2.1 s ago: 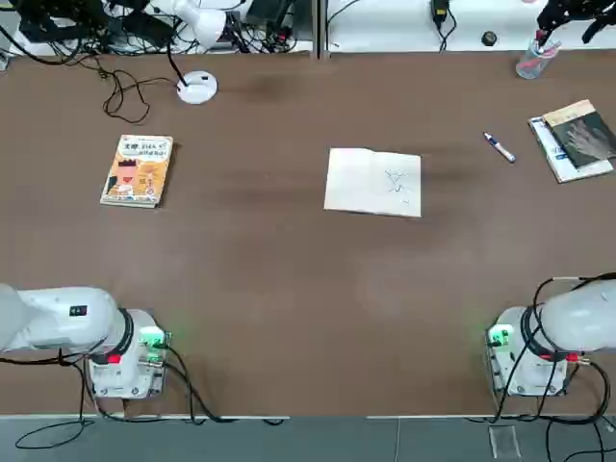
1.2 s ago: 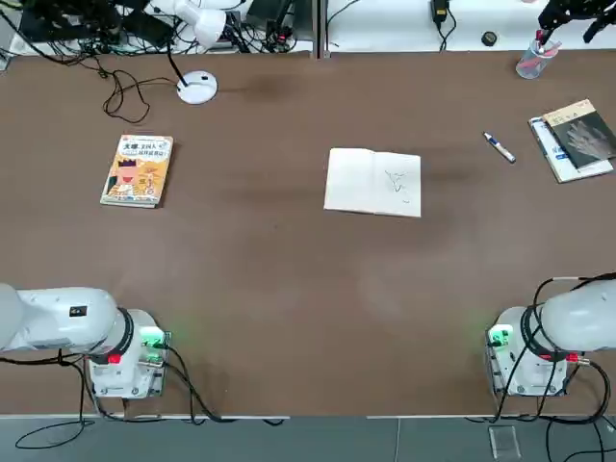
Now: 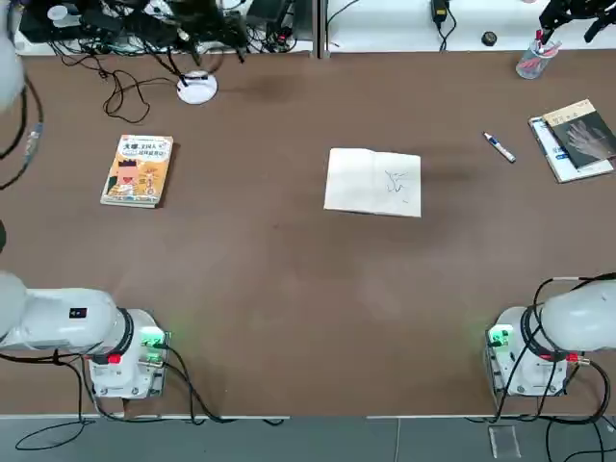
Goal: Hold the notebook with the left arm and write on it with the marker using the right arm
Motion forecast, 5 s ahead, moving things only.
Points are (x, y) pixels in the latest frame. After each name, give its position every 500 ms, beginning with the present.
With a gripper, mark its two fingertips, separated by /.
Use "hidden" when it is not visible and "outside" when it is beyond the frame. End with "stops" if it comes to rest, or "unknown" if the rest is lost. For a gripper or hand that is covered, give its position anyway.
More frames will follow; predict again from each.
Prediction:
left gripper: (198, 65)/(243, 62) (229, 82)/(271, 79) (257, 101)/(299, 99) (280, 123)/(320, 121) (293, 137)/(331, 135) (301, 144)/(338, 142) (310, 151)/(345, 149) (310, 153)/(344, 152) (316, 159)/(349, 158) (319, 167)/(350, 166) (318, 169)/(348, 168)
right gripper: (543, 44)/(587, 41) (543, 44)/(587, 41) (543, 44)/(587, 41) (542, 45)/(587, 42) (542, 45)/(586, 42) (542, 45)/(587, 42) (543, 45)/(587, 42) (544, 40)/(588, 38) (549, 32)/(594, 30) (555, 23)/(602, 20) (552, 25)/(598, 23)

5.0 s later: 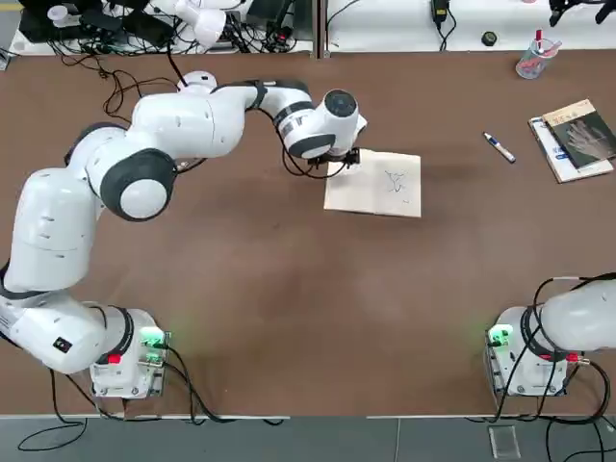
left gripper: (318, 169)/(348, 168) (315, 168)/(345, 167) (315, 168)/(346, 168) (314, 169)/(344, 168) (312, 169)/(342, 168) (318, 169)/(340, 168) (327, 169)/(338, 168) stops
right gripper: (552, 25)/(598, 23) (549, 28)/(595, 26) (544, 35)/(590, 32) (541, 37)/(588, 32) (539, 39)/(587, 33) (542, 35)/(588, 29) (544, 30)/(590, 25) (546, 27)/(592, 22) (545, 28)/(591, 23) (541, 45)/(586, 40) (537, 63)/(580, 58)

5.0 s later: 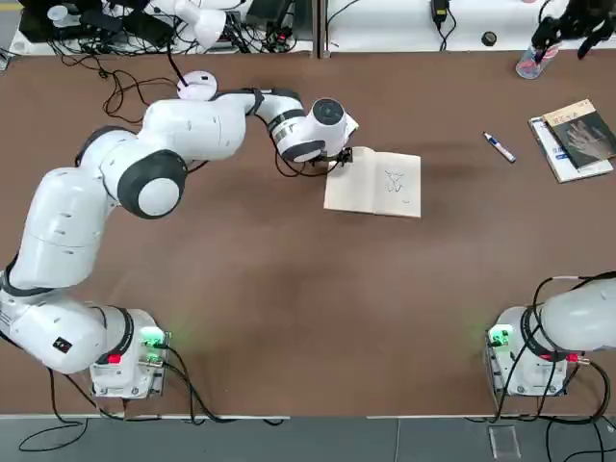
right gripper: (537, 63)/(580, 58) (527, 92)/(561, 82) (514, 114)/(541, 99) (512, 133)/(531, 116) (506, 146)/(522, 129) (500, 157)/(513, 141) (498, 158)/(511, 142) (497, 158)/(509, 143) (496, 159)/(507, 144) (499, 153)/(503, 147) (501, 151)/(506, 145)

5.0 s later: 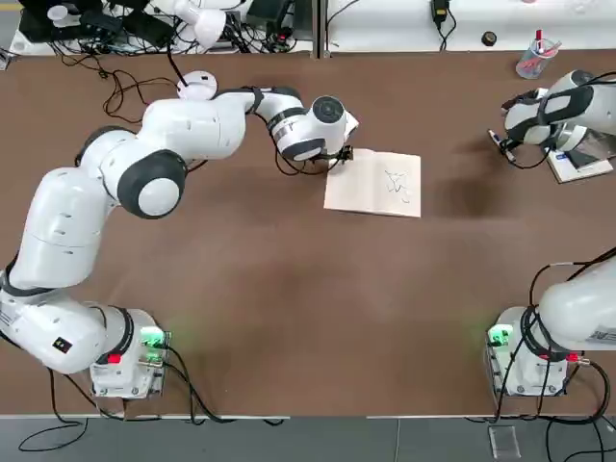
blue and white marker: (501, 145) (488, 147) (473, 149) (450, 148) (434, 141) (425, 141) (419, 143) (412, 145) (409, 156) (408, 170) (409, 182)
right gripper: (501, 151)/(506, 145) (487, 153)/(491, 147) (471, 153)/(475, 149) (449, 150)/(453, 150) (431, 142)/(436, 145) (422, 141)/(427, 145) (416, 142)/(419, 147) (409, 143)/(412, 149) (407, 154)/(410, 160) (406, 167)/(409, 173) (406, 179)/(410, 184)

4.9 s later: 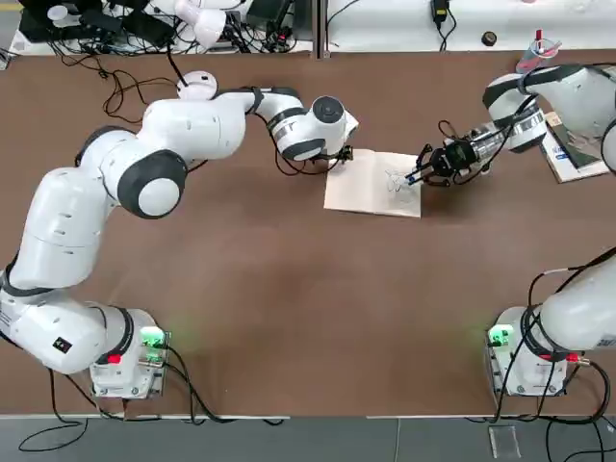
blue and white marker: (409, 180) (410, 188) (413, 192) (415, 193) (416, 193) (416, 194) (416, 197) (416, 198) stops
right gripper: (406, 177)/(410, 183) (407, 185)/(411, 191) (409, 188)/(413, 194) (412, 189)/(416, 195) (412, 189)/(416, 195) (412, 192)/(416, 197) (413, 194)/(417, 200) (413, 196)/(417, 201) (412, 197)/(417, 202) stops

